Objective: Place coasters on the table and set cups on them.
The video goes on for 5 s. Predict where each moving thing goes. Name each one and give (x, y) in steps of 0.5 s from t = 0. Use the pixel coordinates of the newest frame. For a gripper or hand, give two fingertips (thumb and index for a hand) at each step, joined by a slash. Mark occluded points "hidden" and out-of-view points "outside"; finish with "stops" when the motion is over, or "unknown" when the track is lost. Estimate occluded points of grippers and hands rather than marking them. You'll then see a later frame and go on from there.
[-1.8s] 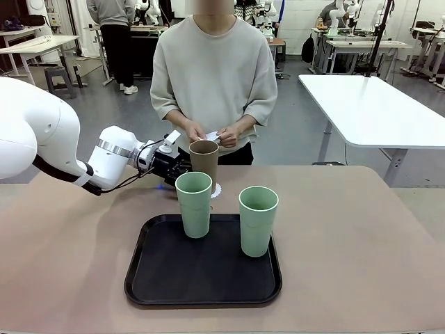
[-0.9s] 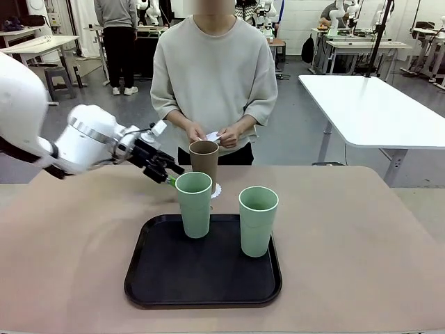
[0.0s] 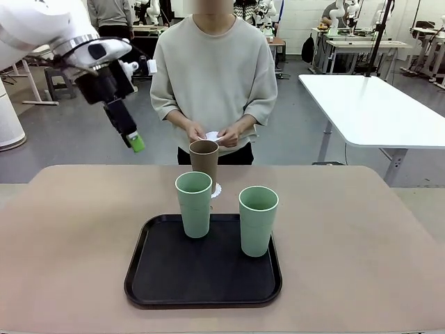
white paper coaster: (213, 136) (213, 136) (213, 137) (213, 138) (215, 139) (216, 139) (216, 139) (217, 139) (227, 138) (269, 143) (302, 174)
hand on the right: (217, 136)/(218, 140) (222, 135)/(219, 143) (222, 135)/(220, 142) (222, 135)/(221, 142) (224, 137)/(222, 143) (226, 137)/(224, 143) (226, 137)/(225, 143) (227, 136)/(225, 142) (235, 136)/(233, 141) (273, 141)/(271, 145) (305, 171)/(312, 171)
robot's left gripper: (140, 153)/(136, 149) (136, 144)/(118, 139) (136, 145)/(117, 140) (136, 145)/(118, 140) (106, 150)/(85, 156) (28, 138)/(41, 160) outside outside outside outside outside

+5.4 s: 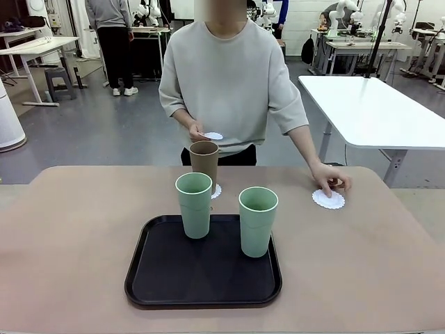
white paper coaster: (211, 136) (209, 136) (205, 137) (201, 138) (199, 138) (202, 138) (205, 138) stops
hand on the left: (203, 134)/(207, 138) (201, 136)/(202, 140) (198, 138)/(196, 142) (194, 139)/(193, 143) (193, 139)/(193, 143) (197, 138)/(196, 143) (200, 138)/(198, 142) stops
hand on the right: (330, 196)/(345, 191) (266, 161)/(273, 163) (212, 134)/(212, 141) (207, 135)/(207, 141) (206, 136)/(205, 141) (209, 136)/(208, 141) (212, 136)/(211, 141) stops
robot's right gripper: outside outside outside outside/(437, 163) (379, 149)/(364, 149) (356, 173)/(350, 182) (359, 178)/(355, 187) (350, 170)/(350, 185) (311, 176)/(327, 201) (307, 174)/(323, 198) (304, 176)/(321, 200)

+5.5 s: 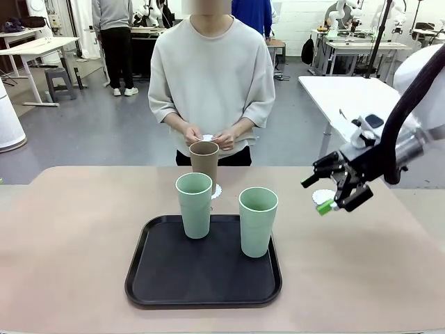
robot's right gripper: (303, 186)/(318, 210) (299, 201)/(313, 228) (291, 198)/(303, 224) (291, 197)/(303, 223) (291, 197)/(301, 222) (277, 204)/(286, 227) (270, 211)/(280, 234) (267, 212)/(277, 235) (264, 213)/(274, 236) (257, 215)/(268, 237) (249, 218)/(261, 241)

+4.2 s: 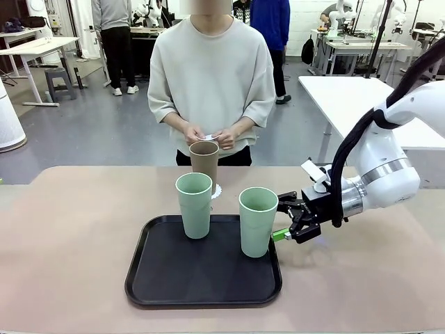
green plastic cup: (258, 221) (258, 221) (258, 221) (257, 220) (259, 202) (261, 146) (256, 140) (256, 140) (301, 126) (365, 109) (382, 106)
robot's right gripper: (261, 214)/(272, 236) (254, 216)/(266, 238) (246, 220)/(257, 241) (242, 221)/(253, 241) (244, 199)/(255, 219) (244, 147)/(254, 164) (240, 142)/(249, 158) (240, 142)/(250, 158) (287, 128)/(296, 142) (350, 111)/(361, 123) (363, 109)/(373, 121)

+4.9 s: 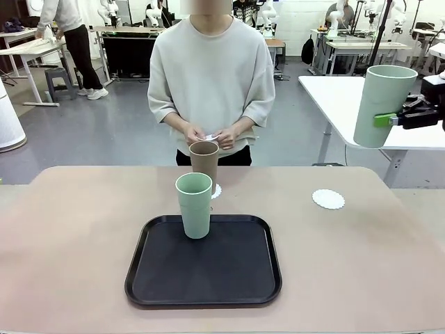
green plastic cup: (382, 106) (380, 106) (366, 129) (354, 151) (344, 162) (343, 163) (342, 165) (337, 173) stops
robot's right gripper: (364, 109)/(374, 121) (362, 109)/(373, 121) (349, 132)/(360, 145) (339, 152)/(349, 164) (329, 162)/(339, 174) (329, 163)/(339, 174) (327, 166)/(337, 179) (322, 173)/(332, 186) stops

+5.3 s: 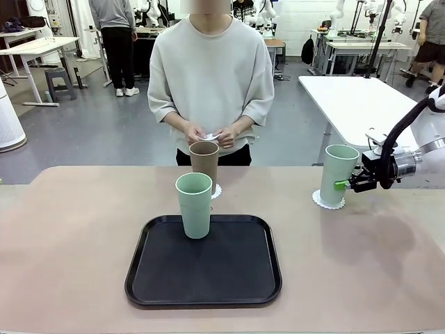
robot's right gripper: (324, 173)/(334, 186) (324, 174)/(333, 186) (323, 175)/(333, 187) (323, 175)/(333, 187) (322, 176)/(332, 187) (322, 176)/(333, 188) (322, 176)/(334, 189) (324, 179)/(337, 191) (332, 184)/(345, 196) (364, 179)/(374, 190) (381, 156)/(379, 164)

